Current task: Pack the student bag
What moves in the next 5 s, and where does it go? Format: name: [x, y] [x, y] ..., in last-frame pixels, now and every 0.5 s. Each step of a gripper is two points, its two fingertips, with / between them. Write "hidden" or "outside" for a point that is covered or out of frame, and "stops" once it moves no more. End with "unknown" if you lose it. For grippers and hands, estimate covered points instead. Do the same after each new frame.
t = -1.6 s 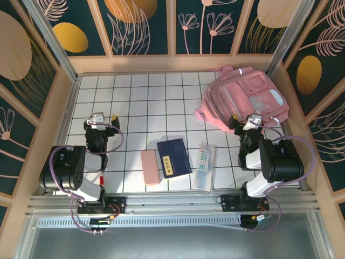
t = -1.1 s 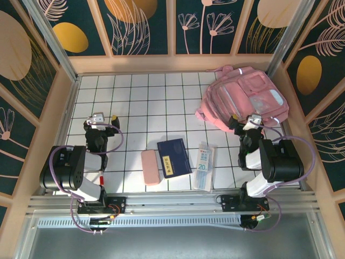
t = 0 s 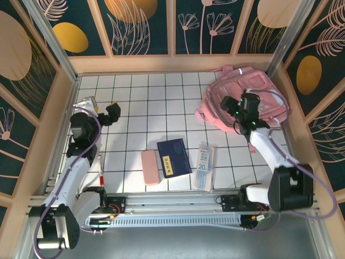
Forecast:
pink backpack: [243, 99] [242, 99] [236, 101] [223, 107] [209, 112] [197, 112] [186, 108] [186, 108] [186, 108] [183, 105] [183, 102]
robot's left gripper: [97, 107]/[115, 103] [119, 124]/[131, 119] [120, 130]/[132, 124] [140, 123]/[151, 117] [163, 114]/[177, 112] [166, 118]/[170, 118] [147, 119]/[161, 119] [187, 106]/[198, 115] [188, 117]/[197, 127] [187, 120]/[188, 120] [184, 105]/[185, 105]
robot's right gripper: [226, 100]/[238, 107] [208, 107]/[217, 107] [195, 114]/[195, 114] [174, 128]/[177, 118] [232, 124]/[242, 135] [228, 127]/[229, 129] [215, 107]/[219, 110] [227, 111]/[232, 115] [227, 121]/[232, 126] [221, 120]/[226, 122] [209, 123]/[214, 119]

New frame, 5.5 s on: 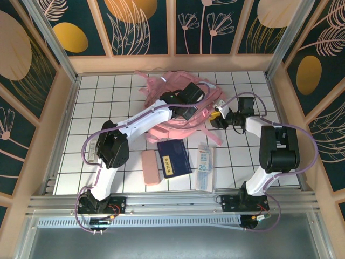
robot's left gripper: [185, 107]/[185, 107] [185, 103]/[185, 103] [187, 103]/[188, 104] [187, 101]/[187, 101] [184, 103]/[184, 103] [184, 102]/[184, 102] [183, 101]/[183, 101] [187, 101]/[187, 101] [189, 105]/[189, 105] [191, 103]/[191, 103] [179, 97]/[194, 97]
robot's right gripper: [208, 120]/[211, 116] [209, 123]/[210, 122] [211, 121]/[216, 115] [214, 117]/[214, 117] [209, 119]/[209, 119] [195, 129]/[195, 129] [181, 134]/[181, 134] [173, 131]/[175, 130] [192, 127]/[199, 132] [189, 122]/[194, 130] [189, 118]/[189, 120]

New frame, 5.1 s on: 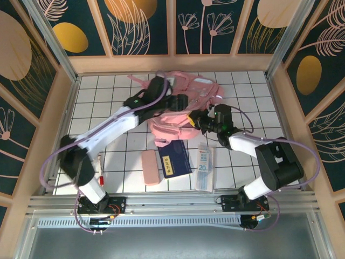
robot's left gripper: [172, 99]/[186, 100] [173, 129]/[181, 129] [173, 125]/[180, 125] [178, 125]/[179, 125] [175, 121]/[175, 121] [157, 119]/[159, 119] [184, 127]/[190, 128] [187, 125]/[192, 126] [187, 127]/[190, 127] [187, 127]/[188, 127] [175, 122]/[176, 122]
robot's right gripper: [187, 115]/[188, 118] [185, 110]/[185, 111] [185, 110]/[185, 111] [185, 110]/[185, 111] [191, 113]/[191, 113] [204, 107]/[204, 108] [202, 107]/[202, 107] [201, 107]/[201, 108] [198, 108]/[198, 109] [198, 109]/[198, 109] [202, 111]/[203, 111]

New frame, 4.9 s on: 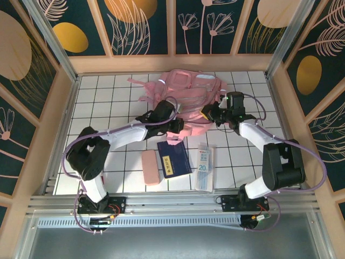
robot's left gripper: [182, 124]/[182, 124] [157, 118]/[157, 118] [167, 124]/[173, 126] [168, 127]/[174, 128] [171, 124]/[171, 124] [166, 118]/[171, 119] [166, 129]/[171, 129] [176, 130]/[179, 130] [178, 133]/[182, 132] [170, 121]/[176, 120] [171, 123]/[177, 123]
robot's right gripper: [201, 112]/[201, 112] [207, 109]/[207, 110] [205, 111]/[205, 112] [204, 110]/[205, 111] [204, 111]/[205, 111] [205, 114]/[206, 114] [201, 109]/[205, 115] [191, 114]/[194, 122] [194, 114]/[198, 122] [206, 119]/[209, 126] [206, 120]/[206, 121]

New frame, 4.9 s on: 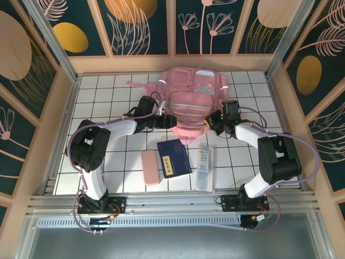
robot's left gripper: [170, 123]/[177, 123] [175, 127]/[180, 127] [176, 127]/[179, 127] [175, 126]/[181, 126] [173, 122]/[177, 122] [174, 121]/[175, 121] [182, 121]/[182, 121] [174, 120]/[178, 119] [177, 123]/[180, 122] [178, 122]/[182, 121] [179, 120]/[179, 120]
robot's right gripper: [206, 121]/[206, 122] [201, 116]/[203, 122] [201, 122]/[201, 122] [202, 112]/[202, 112] [200, 111]/[200, 111] [203, 110]/[203, 110] [203, 105]/[209, 107] [190, 124]/[196, 119] [188, 127]/[191, 122] [186, 124]/[188, 120] [187, 122]/[189, 119]

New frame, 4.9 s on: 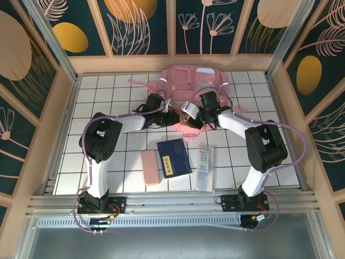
pink backpack: [193, 99] [192, 99] [192, 99] [192, 101] [192, 102] [192, 103] [192, 104] [193, 106] [194, 108] stops
robot's left gripper: [180, 120]/[180, 120] [179, 119]/[179, 119] [174, 119]/[174, 119] [165, 123]/[170, 125] [167, 121]/[171, 128] [174, 123]/[176, 129] [175, 121]/[176, 122] [173, 121]/[173, 121] [160, 117]/[160, 117] [168, 121]/[168, 121] [165, 120]/[165, 120]
robot's right gripper: [187, 122]/[188, 119] [186, 123]/[189, 116] [185, 121]/[185, 121] [187, 116]/[187, 116] [186, 118]/[186, 118] [184, 119]/[184, 118] [183, 119]/[183, 119] [185, 120]/[185, 120] [187, 120]/[187, 119] [178, 129]/[180, 119] [178, 124]/[178, 124]

